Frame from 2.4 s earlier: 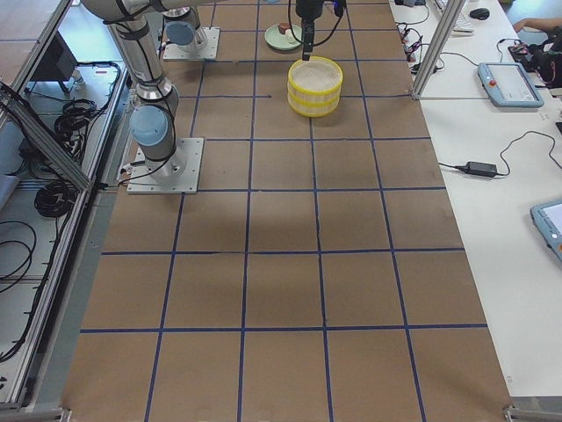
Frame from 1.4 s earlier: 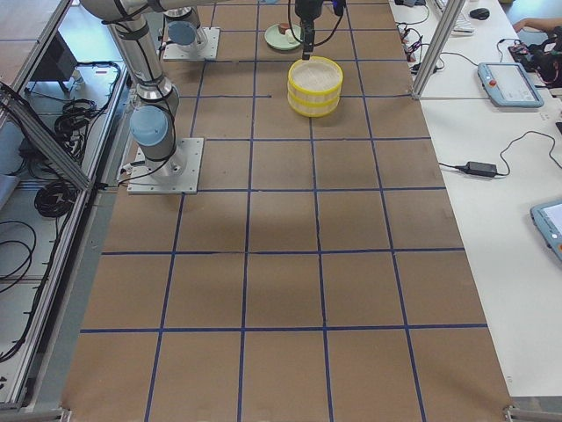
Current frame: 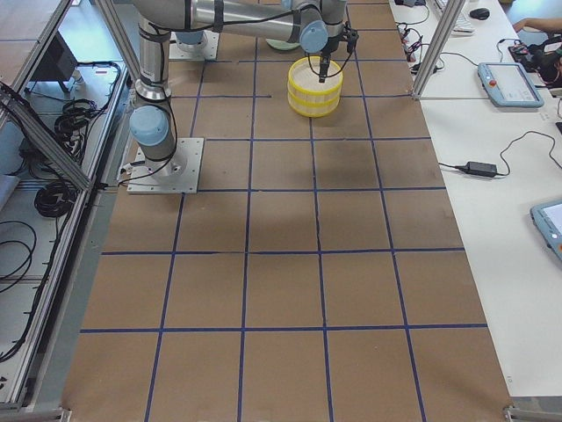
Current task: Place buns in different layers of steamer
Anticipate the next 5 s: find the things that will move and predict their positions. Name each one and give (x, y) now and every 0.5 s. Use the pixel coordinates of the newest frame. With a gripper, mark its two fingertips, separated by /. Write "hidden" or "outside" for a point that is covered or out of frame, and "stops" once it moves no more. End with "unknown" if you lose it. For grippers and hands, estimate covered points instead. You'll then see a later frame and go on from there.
yellow steamer layer with white liner: (315, 81) (315, 81) (315, 81) (315, 81) (317, 86) (319, 91) (320, 96) (321, 102) (321, 108) (331, 85) (328, 80)
robot's left gripper: (293, 24)/(291, 35) (291, 29)/(290, 39) (296, 29)/(296, 32) (304, 10)/(304, 12) (307, 16)/(308, 17) (313, 27)/(313, 29) (319, 48)/(320, 49) (318, 68)/(320, 70) (317, 58)/(321, 66) (315, 30)/(313, 41) (304, 15)/(300, 26)
robot's right gripper: (324, 65)/(322, 81) (322, 74)/(320, 90) (321, 86)/(318, 100) (315, 95)/(314, 100) (314, 96)/(313, 97) (318, 97)/(318, 98) (325, 121)/(325, 122) (324, 124)/(325, 126) (325, 121)/(325, 122) (329, 98)/(329, 99) (325, 90)/(324, 91)

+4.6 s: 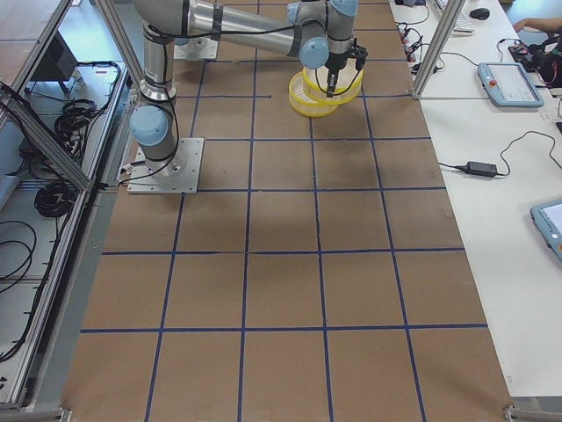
yellow steamer layer with white liner: (333, 82) (328, 80) (322, 77) (319, 79) stops
robot's left gripper: (313, 26)/(311, 37) (301, 15)/(297, 26) (288, 13)/(284, 22) (283, 19)/(281, 28) (282, 25)/(281, 31) (283, 28)/(283, 29) (297, 17)/(297, 17) (312, 16)/(312, 17) (319, 29)/(319, 30) (326, 48)/(327, 48) (324, 50)/(330, 51)
robot's right gripper: (330, 95)/(329, 97) (324, 90)/(323, 91) (317, 92)/(317, 93) (313, 94)/(313, 95) (313, 94)/(313, 95) (313, 94)/(313, 95) (313, 94)/(312, 95) (313, 92)/(312, 96) (321, 82)/(319, 92) (310, 64)/(309, 75) (301, 49)/(300, 62)

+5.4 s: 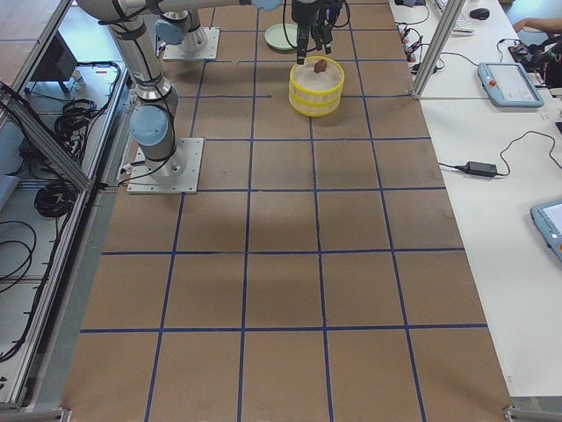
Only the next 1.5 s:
robot's left gripper: (320, 50)/(328, 53) (320, 48)/(324, 55) (323, 17)/(326, 26) outside

